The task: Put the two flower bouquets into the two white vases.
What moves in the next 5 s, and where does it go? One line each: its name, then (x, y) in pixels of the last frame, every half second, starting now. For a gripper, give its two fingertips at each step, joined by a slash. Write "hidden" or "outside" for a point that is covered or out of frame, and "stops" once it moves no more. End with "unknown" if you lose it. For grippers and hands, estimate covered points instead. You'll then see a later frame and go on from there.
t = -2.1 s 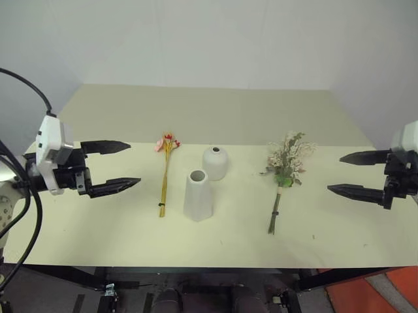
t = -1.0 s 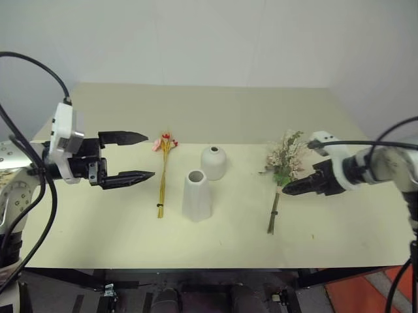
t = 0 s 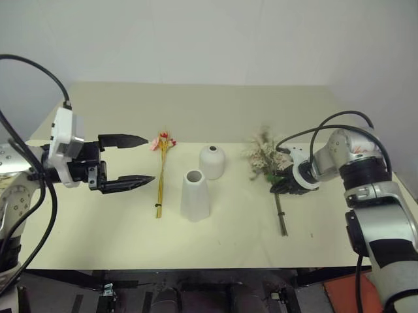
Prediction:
white and pink flower bouquet: (270, 170) (280, 85) (242, 42) (209, 53) (206, 52) (204, 61) (202, 61) (198, 64) (190, 77) (185, 92) (189, 108)
left gripper: (149, 142)/(155, 177) (156, 142)/(159, 175) (157, 143)/(158, 175) (153, 145)/(155, 177) (153, 145)/(155, 177) (154, 145)/(155, 177) (153, 145)/(155, 177) (153, 145)/(155, 178) stops
right gripper: (272, 188)/(270, 192) (265, 131)/(263, 133) (223, 91)/(221, 94) (197, 110)/(195, 112) (192, 110)/(189, 113) (191, 118)/(188, 121) (190, 116)/(188, 119) (188, 121)/(185, 124) (186, 137)/(184, 140) (188, 147)/(181, 154) (201, 152)/(188, 170)

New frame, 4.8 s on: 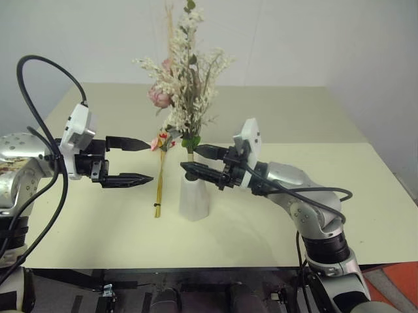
white and pink flower bouquet: (185, 100) (195, 119) stops
yellow bouquet with red flowers: (161, 169) (163, 169) (164, 169) (166, 169) (163, 142) (159, 109) (191, 73) (219, 54) (229, 62) (234, 67) (233, 58)
left gripper: (151, 147)/(153, 179) (149, 145)/(153, 175) (160, 155)/(163, 175) (171, 166)/(174, 175) (166, 144)/(168, 150) (161, 115)/(161, 118) (194, 80)/(195, 82) (223, 60)/(225, 63) (231, 73)/(233, 76) (235, 81)/(237, 83) (234, 72)/(236, 74)
right gripper: (193, 149)/(180, 164) (214, 155)/(201, 181) (244, 155)/(234, 183) (274, 155)/(268, 185) (283, 155)/(273, 182) (285, 156)/(275, 182) (287, 156)/(276, 181) (289, 156)/(278, 181) stops

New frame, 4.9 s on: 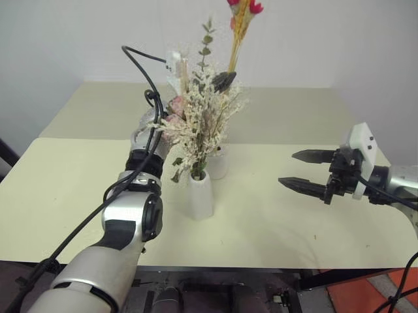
yellow bouquet with red flowers: (233, 58) (232, 60) (234, 61) (233, 62) (232, 63) (234, 64) (233, 72) (232, 82) (231, 89) (231, 101) (231, 106)
left gripper: (234, 72)/(236, 74) (233, 73)/(234, 75) (235, 74)/(237, 76) (234, 74)/(236, 76) (233, 75)/(235, 76) (235, 75)/(237, 77) (234, 83)/(236, 85) (233, 92)/(235, 95) (222, 101)/(228, 108) (181, 123)/(193, 137) (153, 132)/(167, 150)

